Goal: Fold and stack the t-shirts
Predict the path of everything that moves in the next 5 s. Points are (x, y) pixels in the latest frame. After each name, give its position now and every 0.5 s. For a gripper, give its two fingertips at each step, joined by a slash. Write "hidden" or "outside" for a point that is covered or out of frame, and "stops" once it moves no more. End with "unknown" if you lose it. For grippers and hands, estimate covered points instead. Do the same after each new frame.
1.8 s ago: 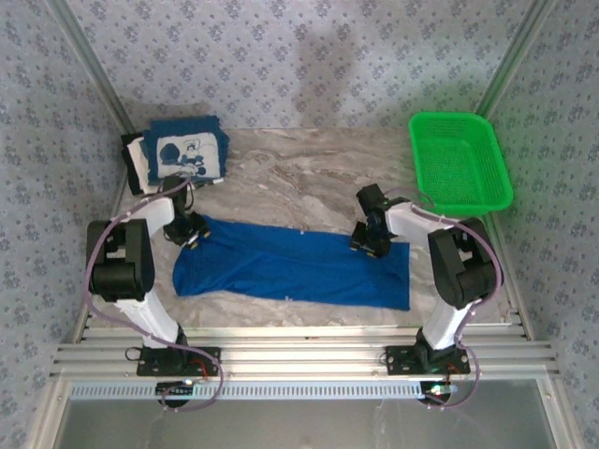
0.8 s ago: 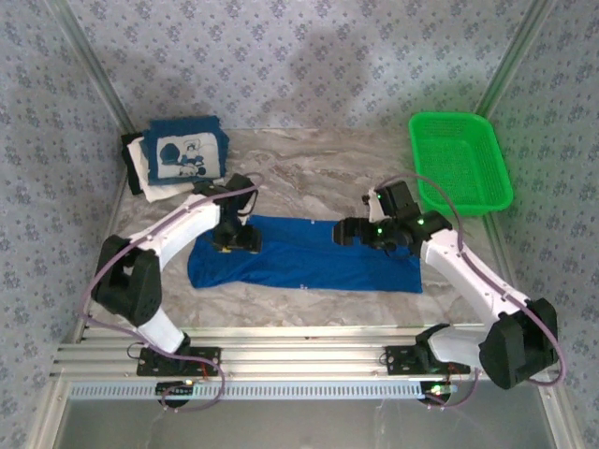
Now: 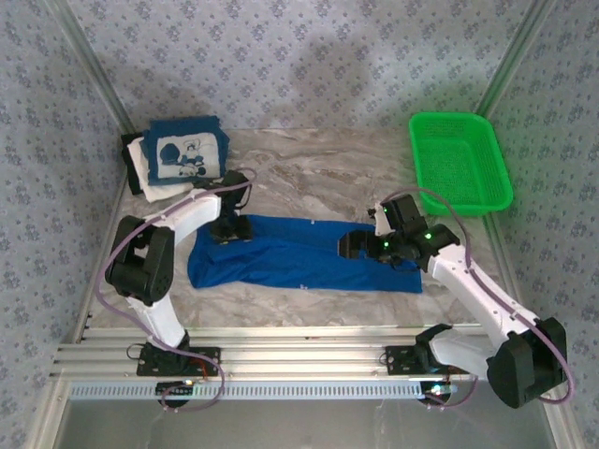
robot's left gripper: (229, 241)/(245, 239) (235, 238)/(250, 234) (236, 225)/(250, 221) (243, 251)/(258, 247) (252, 271)/(268, 267) (230, 244)/(244, 237) (244, 249)/(254, 245) (250, 255)/(260, 252) (261, 260)/(261, 260) (272, 285)/(273, 285) (255, 269)/(275, 269)

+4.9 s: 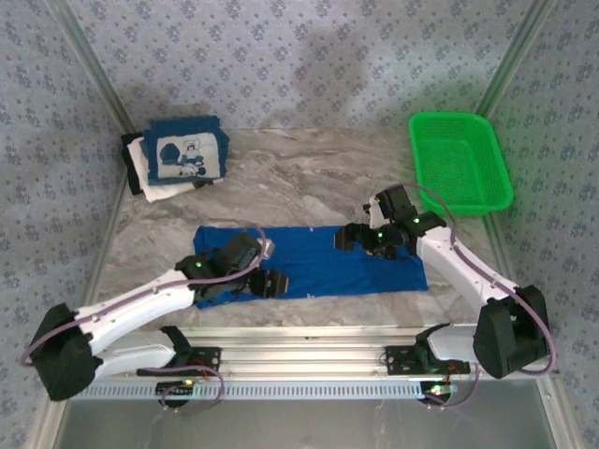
blue printed t-shirt: (306, 262) (307, 258) (314, 249) (329, 227) (326, 215) (322, 219) stops
robot's left gripper: (263, 280)/(283, 283) (250, 264)/(259, 261) (247, 243)/(255, 240) (291, 174)/(300, 172) (293, 159)/(302, 153) (288, 155)/(303, 143) (287, 226)/(310, 219) (288, 299)/(309, 292) (299, 307)/(318, 300) (312, 306)/(326, 301) (318, 302)/(319, 301)
robot's right gripper: (338, 245)/(367, 251) (340, 242)/(370, 248) (365, 262)/(396, 271) (350, 280)/(379, 294) (288, 268)/(314, 287) (281, 256)/(310, 276) (359, 286)/(385, 303) (361, 295)/(386, 307) (362, 297)/(385, 308) (362, 297)/(380, 306) (373, 303)/(378, 305)

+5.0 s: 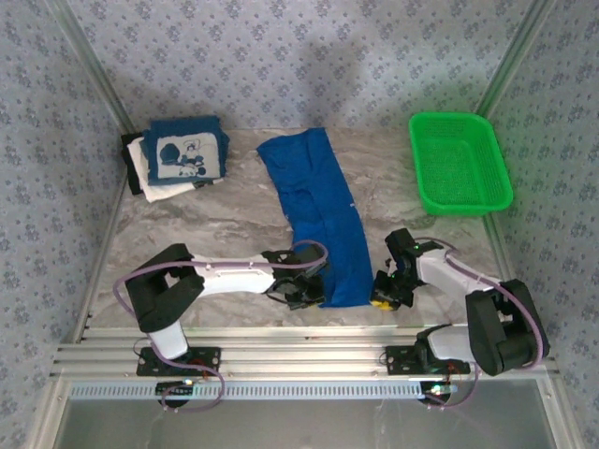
blue printed t-shirt: (321, 216) (315, 213) (310, 211) (304, 208) (298, 200) (298, 195) stops
robot's left gripper: (318, 302)/(319, 301) (306, 311)/(306, 311) (292, 320)/(292, 320) (278, 274)/(278, 274) (272, 220)/(272, 220) (272, 199)/(272, 199) (277, 195)/(277, 195) (268, 171)/(280, 159) (258, 187)/(271, 175) (255, 256)/(269, 244) (259, 248)/(272, 236)
robot's right gripper: (373, 303)/(378, 305) (359, 294)/(360, 295) (355, 314)/(356, 314) (341, 267)/(342, 268) (335, 211)/(335, 211) (333, 201)/(334, 201) (338, 195)/(338, 195) (337, 169)/(347, 176) (344, 183)/(349, 188) (327, 238)/(338, 246) (324, 237)/(335, 246)

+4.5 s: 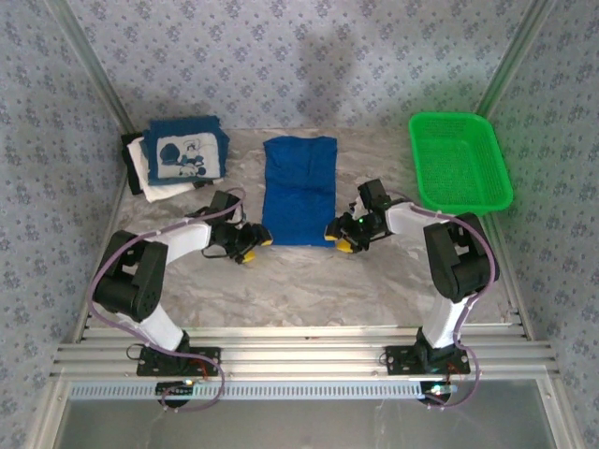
blue printed t-shirt: (299, 192) (299, 192) (298, 196) (296, 209) (294, 222) (293, 228) (291, 221) (291, 219) stops
robot's left gripper: (256, 254)/(269, 242) (259, 247)/(271, 235) (263, 244)/(270, 236) (264, 236)/(264, 236) (254, 261)/(254, 261) (248, 268)/(248, 268) (248, 234)/(248, 234) (252, 215)/(252, 215) (254, 203)/(254, 203) (255, 200)/(255, 200) (256, 196)/(257, 195)
robot's right gripper: (327, 238)/(337, 246) (324, 238)/(335, 247) (325, 239)/(333, 246) (327, 239)/(327, 240) (325, 265)/(326, 266) (327, 269)/(328, 269) (327, 231)/(327, 232) (330, 212)/(330, 212) (331, 202)/(331, 202) (327, 195)/(328, 196) (327, 191)/(330, 194)

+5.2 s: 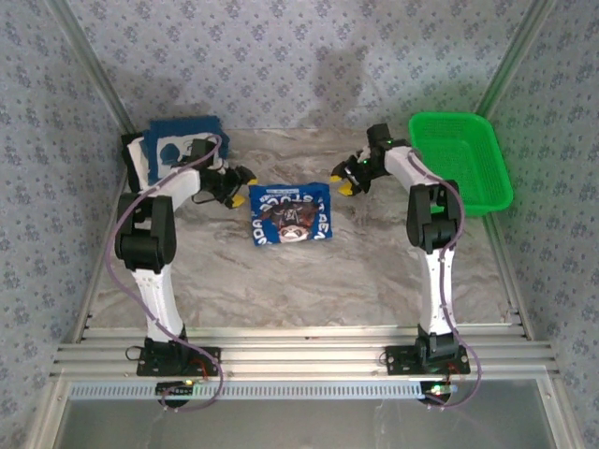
blue printed t-shirt: (291, 214) (291, 213) (291, 212) (291, 210) (291, 210) (294, 210) (307, 210) (313, 208) (275, 180) (249, 141) (221, 127)
robot's left gripper: (245, 198)/(256, 183) (242, 177)/(259, 158) (233, 224)/(254, 207) (230, 233)/(250, 214) (245, 227)/(264, 208) (248, 227)/(270, 211) (276, 214)/(289, 208) (290, 200)/(291, 200) (266, 160)/(267, 161) (239, 125)/(241, 126) (215, 116)/(216, 116)
robot's right gripper: (331, 180)/(339, 189) (336, 164)/(340, 169) (310, 181)/(311, 182) (322, 170)/(327, 176) (324, 174)/(337, 181) (329, 194)/(341, 201) (340, 187)/(353, 194) (339, 187)/(359, 204) (344, 192)/(361, 205) (345, 202)/(362, 216) (343, 202)/(361, 216)

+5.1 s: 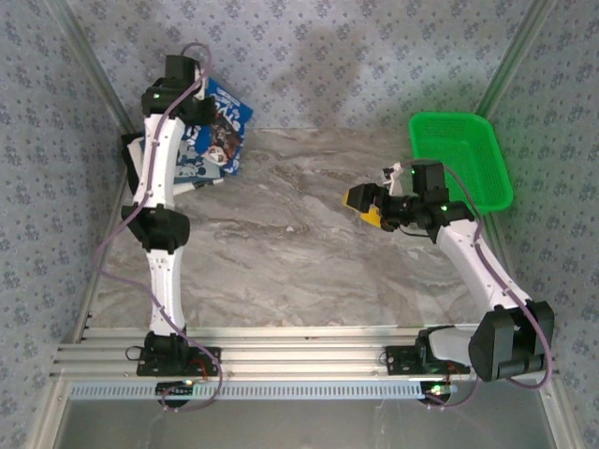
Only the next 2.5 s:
blue printed t-shirt: (215, 125) (192, 124) (181, 138) (175, 147) stops
robot's left gripper: (206, 115)/(207, 115) (175, 115)/(176, 115) (154, 130)/(155, 129) (101, 146)/(120, 121) (120, 193)/(153, 174) (138, 246)/(170, 229)
robot's right gripper: (344, 201)/(361, 215) (339, 201)/(357, 216) (334, 201)/(353, 217) (337, 197)/(359, 211) (412, 211)/(444, 221) (413, 235)/(445, 244)

